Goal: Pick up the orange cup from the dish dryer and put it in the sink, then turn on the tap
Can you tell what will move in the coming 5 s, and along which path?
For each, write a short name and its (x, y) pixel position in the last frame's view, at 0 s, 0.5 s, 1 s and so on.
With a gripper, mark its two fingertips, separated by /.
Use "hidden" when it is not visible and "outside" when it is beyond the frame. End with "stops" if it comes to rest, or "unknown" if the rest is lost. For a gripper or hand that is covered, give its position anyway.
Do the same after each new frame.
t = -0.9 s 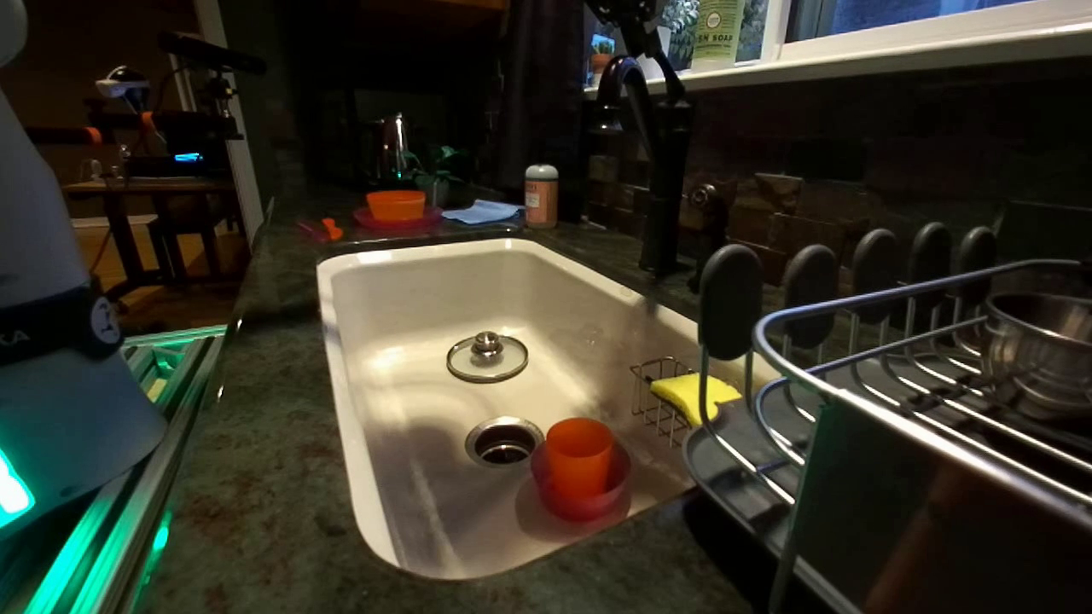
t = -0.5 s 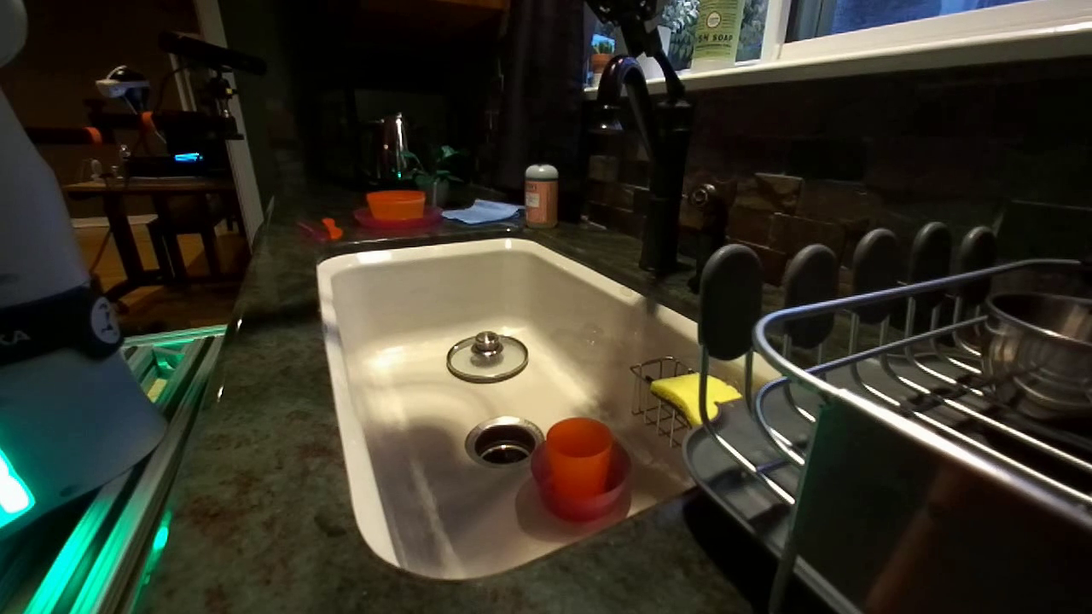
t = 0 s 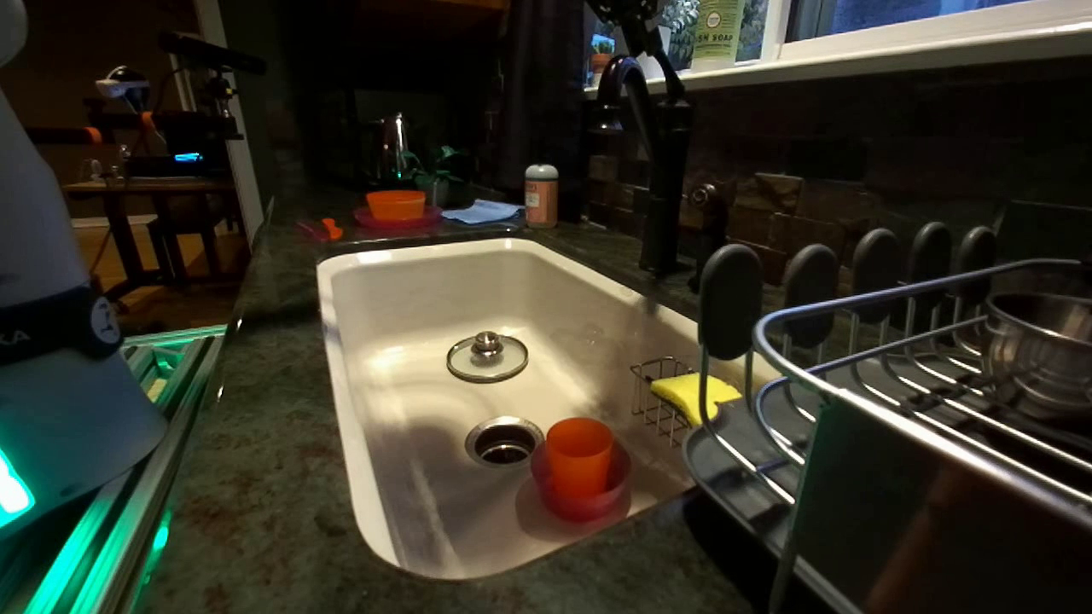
gripper: (656, 52)/(642, 54) (660, 47)/(645, 50) (664, 42)/(649, 45) (665, 41)/(650, 44) (665, 41)/(650, 44) (665, 41)/(650, 44) (665, 41)/(650, 44) (639, 61)/(612, 64) (605, 48)/(563, 60) (560, 23)/(527, 44) outside/(529, 10)

